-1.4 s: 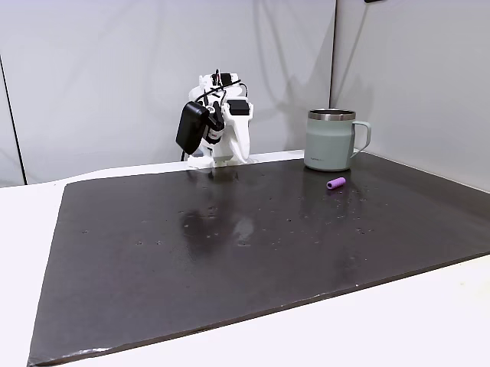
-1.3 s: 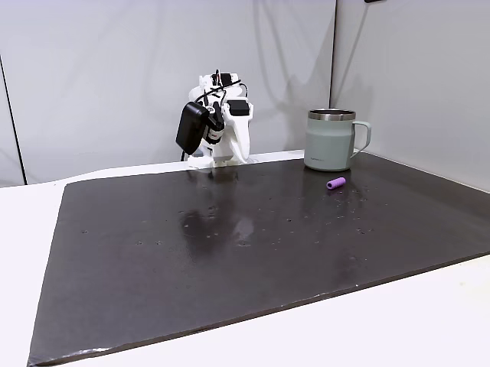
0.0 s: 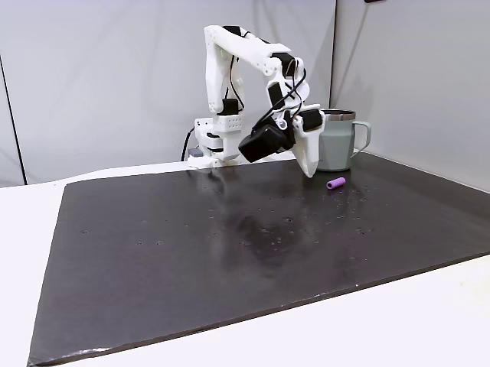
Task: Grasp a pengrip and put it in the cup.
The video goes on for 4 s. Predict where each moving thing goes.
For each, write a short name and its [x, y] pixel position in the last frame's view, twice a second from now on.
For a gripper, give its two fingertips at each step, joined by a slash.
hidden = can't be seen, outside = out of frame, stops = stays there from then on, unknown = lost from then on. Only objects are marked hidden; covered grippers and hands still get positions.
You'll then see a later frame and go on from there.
purple pen grip: [336, 183] [336, 183] [336, 183] [336, 183] [332, 182] [337, 119] [335, 104] [335, 95] hidden
white robot gripper: [309, 177]/[312, 177] [322, 173]/[340, 171] [327, 180]/[348, 179] [331, 184]/[351, 185] [329, 183]/[336, 183] [332, 119]/[341, 119] [331, 107]/[339, 104] [331, 100]/[347, 89] [331, 100]/[361, 81]

